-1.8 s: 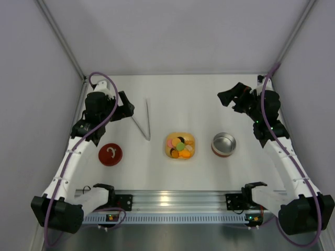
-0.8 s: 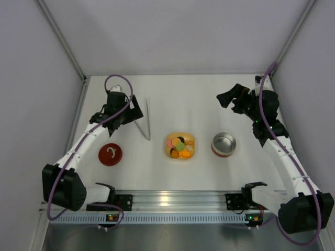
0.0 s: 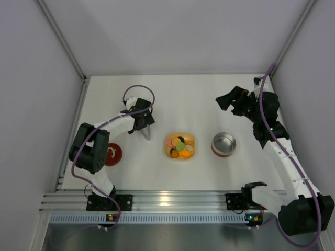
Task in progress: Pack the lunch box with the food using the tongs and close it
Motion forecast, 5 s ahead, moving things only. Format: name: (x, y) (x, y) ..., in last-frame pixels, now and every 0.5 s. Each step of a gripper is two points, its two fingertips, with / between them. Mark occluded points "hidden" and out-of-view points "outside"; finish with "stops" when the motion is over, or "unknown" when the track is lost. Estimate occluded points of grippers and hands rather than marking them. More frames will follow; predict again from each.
metal tongs: (142, 119) (142, 119) (142, 119) (142, 119) (142, 122) (142, 125) (142, 120) (147, 123) (157, 137) (162, 146) (165, 153)
left gripper: (133, 122)/(153, 122) (134, 123)/(153, 122) (136, 124)/(153, 122) (136, 124)/(153, 123) (137, 127)/(152, 125) (139, 131)/(151, 129) (137, 129)/(150, 128) (140, 131)/(153, 132) (147, 140)/(159, 146) (152, 148)/(163, 156) (156, 153)/(165, 162)
right gripper: (217, 99)/(231, 111) (217, 101)/(231, 112) (217, 103)/(232, 114) (218, 104)/(232, 115) (219, 104)/(233, 115) (219, 104)/(233, 116) (218, 105)/(232, 116) stops

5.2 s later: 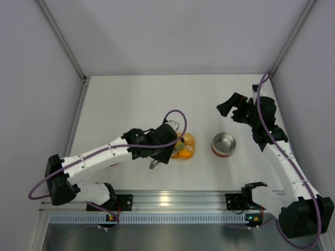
metal tongs: (167, 153) (169, 154) (170, 154) (172, 147) (189, 142) (203, 146) (207, 146) (206, 145) (194, 141) (174, 146) (176, 148)
green round cookie: (180, 146) (181, 146) (182, 146) (185, 135) (207, 133) (221, 141) (224, 143) (225, 149) stops
left gripper: (158, 154)/(167, 163) (161, 155)/(169, 164) (162, 156)/(169, 163) (163, 149)/(169, 155) (180, 144)/(185, 150) (195, 146)/(200, 153) (198, 146)/(204, 153) (198, 144)/(204, 153) (186, 142)/(193, 150) (166, 149)/(175, 157) (167, 151)/(176, 159)
right gripper: (218, 107)/(231, 118) (217, 108)/(231, 119) (218, 108)/(231, 119) (219, 109)/(232, 120) (223, 109)/(236, 120) stops

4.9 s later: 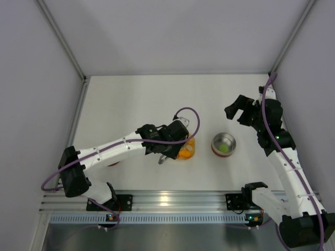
metal tongs: (175, 148) (177, 149) (178, 150) (178, 150) (183, 144) (195, 140) (203, 143) (203, 142) (187, 141) (168, 147) (169, 149)
small orange cookie: (189, 143) (189, 143) (189, 143) (189, 140) (196, 134) (211, 131) (220, 139) (227, 147) stops
left gripper: (167, 151)/(176, 159) (168, 151)/(177, 160) (170, 153)/(178, 160) (170, 152)/(177, 158) (174, 146)/(181, 153) (185, 142)/(192, 149) (194, 143)/(200, 151) (195, 142)/(202, 150) (179, 143)/(187, 151) (160, 150)/(171, 158) (161, 152)/(171, 160)

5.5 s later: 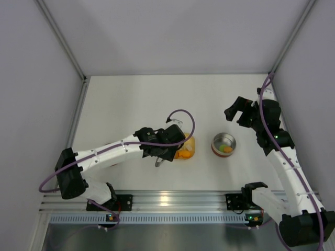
metal tongs: (169, 150) (171, 152) (173, 146) (187, 144) (204, 145) (208, 145) (207, 145) (183, 140) (178, 146) (177, 149) (177, 150)
round golden cracker: hidden hidden hidden (199, 134) (217, 137) (221, 138) (222, 142) stops
left gripper: (161, 153)/(172, 161) (163, 155)/(172, 162) (166, 150)/(174, 156) (178, 147)/(186, 153) (196, 147)/(202, 154) (199, 147)/(205, 155) (197, 146)/(205, 154) (174, 144)/(184, 152) (170, 150)/(179, 158) (169, 153)/(178, 161) (170, 154)/(178, 161)

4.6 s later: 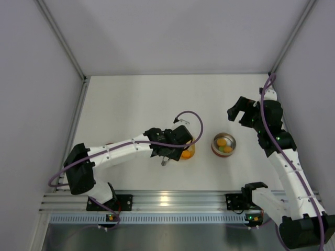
metal tongs: (177, 150) (177, 151) (177, 150) (185, 141) (198, 143) (209, 146) (211, 146) (204, 145) (178, 148) (175, 153) (176, 153)
black sandwich cookie: hidden hidden hidden (196, 130) (210, 134) (221, 140) (219, 145) stops
left gripper: (169, 153)/(178, 161) (170, 154)/(178, 161) (170, 153)/(177, 160) (176, 145)/(183, 151) (189, 147)/(195, 153) (200, 149)/(206, 157) (201, 148)/(208, 157) (195, 148)/(202, 157) (170, 153)/(180, 161) (167, 157)/(177, 166) (168, 157)/(178, 165)

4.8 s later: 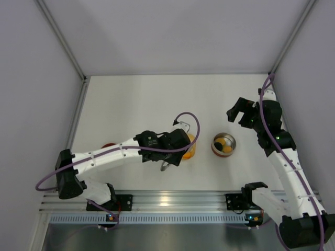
metal tongs: (176, 153) (176, 153) (178, 154) (178, 153) (179, 155) (179, 154) (181, 149) (193, 139) (208, 143) (215, 147) (217, 147)
pale pink cookie: (188, 148) (188, 148) (189, 148) (189, 147) (189, 146) (189, 144) (192, 139) (207, 130) (222, 135) (230, 139) (230, 142)
left gripper: (168, 157)/(178, 166) (169, 156)/(178, 165) (170, 157)/(180, 166) (171, 157)/(180, 165) (172, 157)/(180, 164) (172, 156)/(179, 163) (174, 152)/(180, 158) (184, 143)/(191, 149) (198, 146)/(204, 153) (206, 149)/(212, 157) (207, 148)/(214, 157)

